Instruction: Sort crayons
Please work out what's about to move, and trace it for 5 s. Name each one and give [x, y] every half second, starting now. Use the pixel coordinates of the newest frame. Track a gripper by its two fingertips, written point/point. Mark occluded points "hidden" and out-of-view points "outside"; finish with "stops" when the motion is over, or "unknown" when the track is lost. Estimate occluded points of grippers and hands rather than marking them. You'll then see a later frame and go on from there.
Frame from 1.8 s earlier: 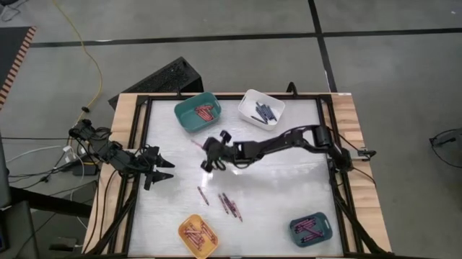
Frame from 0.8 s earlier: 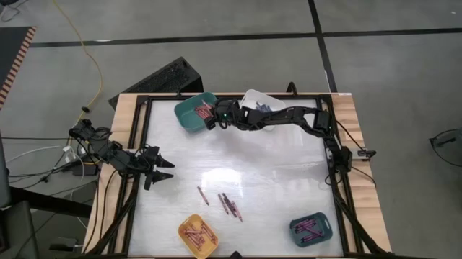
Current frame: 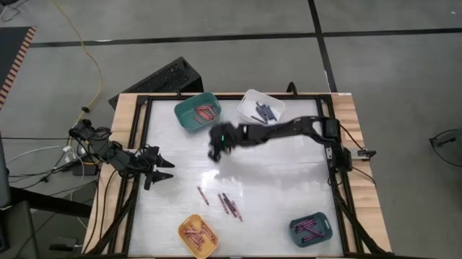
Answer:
robot's right gripper: [209, 142]/[210, 140] [206, 180]/[208, 177] [204, 193]/[205, 190] [202, 197]/[204, 194] [203, 200]/[204, 197] [205, 198]/[206, 195] [208, 197]/[209, 195] [210, 196]/[210, 196] [209, 196]/[209, 196] [209, 196]/[209, 196] [205, 190]/[205, 190]

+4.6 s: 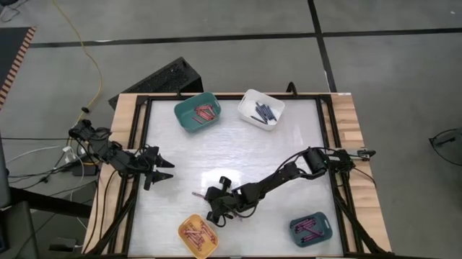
red crayon: [201, 196] hidden hidden hidden hidden hidden hidden [206, 114] stops
robot's right gripper: [209, 195]/[209, 195] [204, 186]/[204, 186] [196, 162]/[196, 162] [199, 134]/[199, 134] [206, 114]/[206, 114] [210, 109]/[210, 109] [209, 111]/[211, 109] [221, 129]/[223, 127] [243, 171]/[244, 168] [261, 210]/[262, 207] [258, 221]/[260, 218]

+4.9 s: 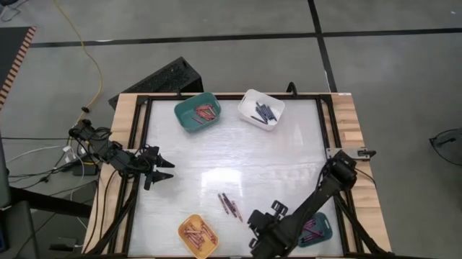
pink crayon: [238, 211] [238, 211] [238, 211] [238, 211] [238, 211] [238, 211] [235, 211] [233, 210] [232, 206] [215, 207] [206, 223]
reddish-pink crayon: [223, 204] [223, 204] [223, 204] [223, 204] [223, 204] [223, 204] [221, 205] [214, 209] [205, 215] stops
dark purple crayon: [228, 202] [228, 202] [228, 202] [228, 202] [228, 202] [228, 202] [226, 204] [219, 208] [210, 213] [208, 215] [212, 212]
purple crayon: [230, 208] [230, 208] [230, 208] [230, 208] [230, 208] [230, 208] [227, 210] [220, 214] [210, 219] stops
robot's right gripper: [261, 220]/[263, 217] [250, 224]/[254, 218] [243, 221]/[247, 215] [241, 221]/[244, 215] [240, 220]/[243, 214] [237, 223]/[240, 217] [238, 222]/[241, 217] [239, 219]/[240, 219] [239, 213]/[239, 213] [221, 207]/[221, 207] [209, 226]/[209, 226]

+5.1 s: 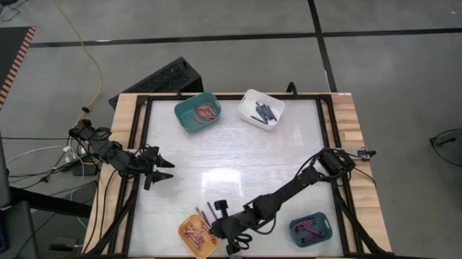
pink crayon: [204, 227] [199, 233] stops
dark purple crayon: [213, 212] [218, 209] hidden hidden [234, 200] [239, 197] [244, 194] [249, 191] [255, 189] [260, 186] [264, 184]
robot's right gripper: [209, 229]/[209, 229] [207, 238]/[207, 238] [207, 238]/[206, 235] [199, 220]/[199, 216] [194, 192]/[194, 190] [192, 194]/[192, 194] [189, 199]/[189, 199] [190, 204]/[190, 204] [192, 204]/[192, 204] [194, 203]/[194, 203] [196, 203]/[196, 203]

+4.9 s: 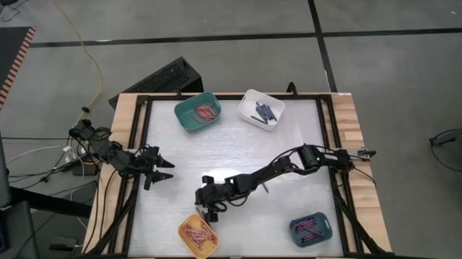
dark purple crayon: [263, 184] [268, 182] [272, 180] [275, 178] stops
purple crayon: [207, 220] [207, 220] [207, 220] [207, 220] [209, 220] [212, 219] [216, 218] [219, 216] [222, 214] [224, 212] hidden
robot's right gripper: [195, 203]/[195, 203] [200, 201]/[200, 201] [197, 199]/[197, 199] [197, 204]/[197, 204] [204, 209]/[204, 209] [217, 204]/[217, 204] [198, 202]/[198, 202] [195, 207]/[195, 207] [201, 208]/[201, 208] [208, 210]/[208, 210] [221, 204]/[221, 204]

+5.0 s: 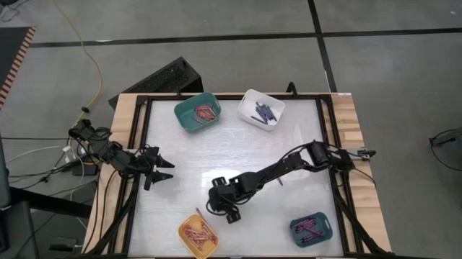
purple crayon: hidden [233, 207] [240, 204] [246, 202] [252, 200] [257, 198] [261, 196] [265, 194] [269, 193] [272, 192] [274, 191]
robot's right gripper: [221, 204]/[221, 204] [214, 177]/[214, 177] [194, 177]/[194, 177] [190, 204]/[190, 204] [189, 210]/[189, 210] [190, 210]/[190, 210] [200, 204]/[200, 204] [211, 192]/[211, 192] [191, 197]/[191, 197] [193, 209]/[193, 209] [202, 208]/[202, 208]

